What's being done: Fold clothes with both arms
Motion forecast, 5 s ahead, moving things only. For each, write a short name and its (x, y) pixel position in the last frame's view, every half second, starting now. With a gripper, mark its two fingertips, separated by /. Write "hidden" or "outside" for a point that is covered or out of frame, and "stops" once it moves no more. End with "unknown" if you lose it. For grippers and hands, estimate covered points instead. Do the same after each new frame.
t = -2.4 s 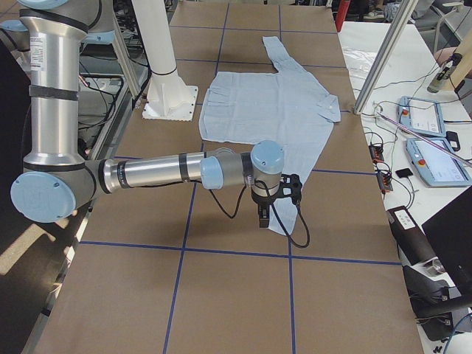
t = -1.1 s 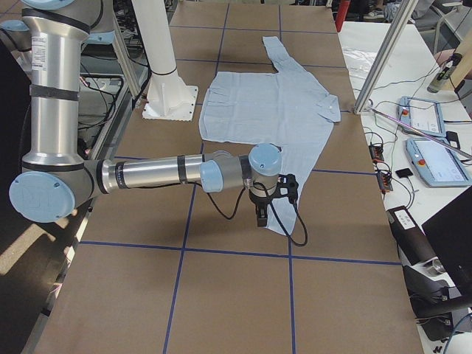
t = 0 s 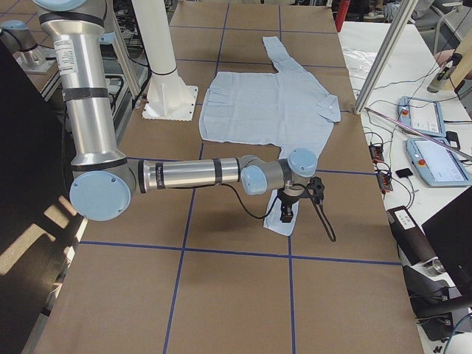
light blue shirt: (274, 119) (274, 119) (274, 119) (274, 119) (274, 119) (274, 119) (274, 119) (274, 117) (273, 112) (272, 109) (271, 106)
robot's right gripper: (281, 199)/(283, 220) (285, 215)/(286, 235) (286, 221)/(288, 237) (286, 225)/(288, 239) (287, 229)/(288, 237) (287, 230)/(288, 237) (289, 230)/(289, 230) (288, 192)/(288, 192) (283, 140)/(283, 140) (293, 100)/(293, 100) (298, 77)/(298, 77)

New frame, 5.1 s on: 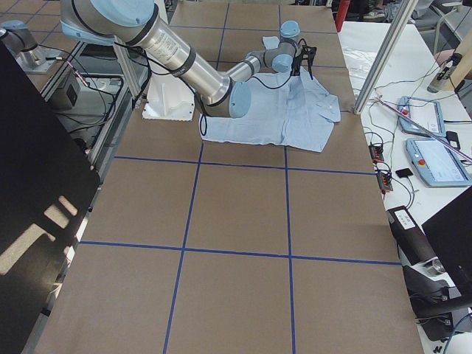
robot's left gripper: outside outside outside/(263, 2) (266, 0)/(263, 6) (269, 11)/(267, 16) (266, 20)/(266, 25) (263, 26)/(265, 30) (261, 32)/(264, 36) (261, 35)/(264, 38) stops
robot's right gripper: (298, 75)/(298, 75) (296, 74)/(296, 74) (292, 73)/(292, 75) (294, 64)/(290, 75) (290, 68)/(285, 83) (286, 75)/(281, 90) (284, 78)/(279, 94) stops

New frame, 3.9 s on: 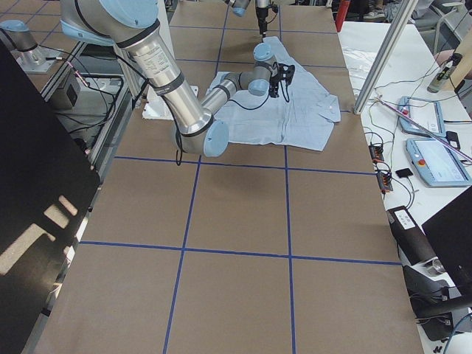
robot's left gripper: (261, 34)/(264, 38) (263, 36)/(265, 39) (263, 36)/(265, 39) (263, 37)/(265, 39) (263, 38)/(264, 39) (265, 39)/(265, 39) (279, 45)/(279, 45) (287, 67)/(287, 67) (283, 85)/(283, 85) (281, 96)/(281, 96) (277, 100)/(280, 100)
robot's right gripper: (282, 81)/(278, 96) (281, 81)/(277, 96) (281, 81)/(277, 96) (281, 80)/(277, 96) (281, 80)/(277, 96) (280, 80)/(276, 95) (282, 88)/(278, 104) (291, 103)/(286, 120) (294, 113)/(288, 130) (293, 116)/(287, 133) (291, 117)/(285, 134)

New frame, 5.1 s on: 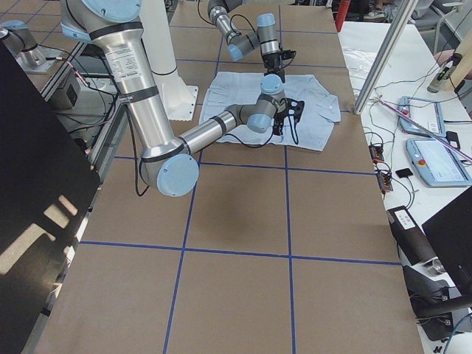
robot's left gripper: (275, 97)/(280, 97) (263, 78)/(269, 76) (262, 66)/(263, 66) (262, 60)/(262, 62) (261, 59)/(262, 61) (261, 62)/(262, 64) (261, 62)/(262, 64) (261, 62)/(262, 64) (261, 62)/(262, 64) (259, 61)/(262, 64) (242, 69)/(245, 73)
robot's right gripper: (288, 117)/(283, 134) (267, 114)/(260, 129) (237, 106)/(229, 119) (220, 115)/(211, 127) (216, 119)/(206, 130) (214, 126)/(204, 136) (213, 131)/(204, 141) (211, 136)/(206, 141) (209, 138)/(207, 140) (206, 136)/(206, 136) (206, 133)/(206, 133)

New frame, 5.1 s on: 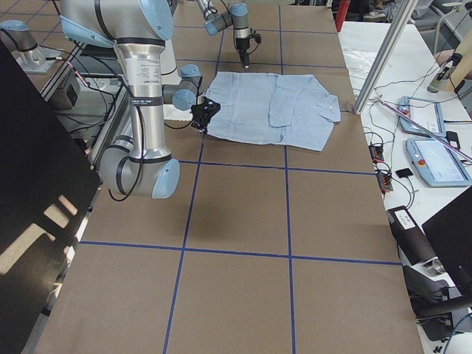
light blue shirt: (270, 110) (270, 110) (270, 110) (270, 109) (272, 108) (277, 107) (287, 107) (290, 108) (293, 109) (296, 110) (298, 111)
robot's left gripper: (236, 71)/(238, 75) (224, 70)/(226, 76) (218, 73)/(220, 78) (219, 76)/(219, 76) (218, 70)/(218, 70) (235, 59)/(235, 59) (252, 46)/(252, 46) (271, 48)/(271, 48) (283, 53)/(283, 53) (297, 63)/(297, 63) (309, 68)/(309, 68)
robot's right gripper: (206, 133)/(206, 133) (206, 134)/(206, 134) (205, 134)/(205, 134) (206, 134)/(205, 134) (209, 129)/(209, 129) (227, 120)/(227, 120) (250, 109)/(250, 109) (266, 110)/(266, 110) (280, 115)/(280, 115) (295, 122)/(295, 122) (313, 127)/(313, 127)

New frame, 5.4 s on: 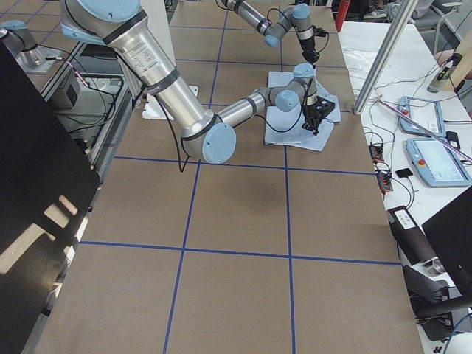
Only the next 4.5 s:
light blue shirt: (299, 111) (299, 112) (299, 112) (299, 112) (299, 112) (299, 112) (299, 112) (292, 113) (274, 119) (246, 124)
robot's left gripper: (313, 69)/(313, 69) (315, 70)/(316, 70) (314, 69)/(317, 70) (313, 63)/(317, 64) (312, 62)/(315, 63) (312, 62)/(315, 62) (312, 61)/(315, 62) (312, 61)/(315, 62) (311, 60)/(314, 60) (302, 58)/(304, 58)
robot's right gripper: (316, 134)/(316, 134) (317, 137)/(317, 137) (319, 134)/(314, 140) (312, 128)/(301, 141) (288, 133)/(277, 146) (278, 136)/(266, 148) (273, 139)/(265, 146) (261, 137)/(261, 137) (234, 129)/(234, 129) (194, 116)/(194, 116)

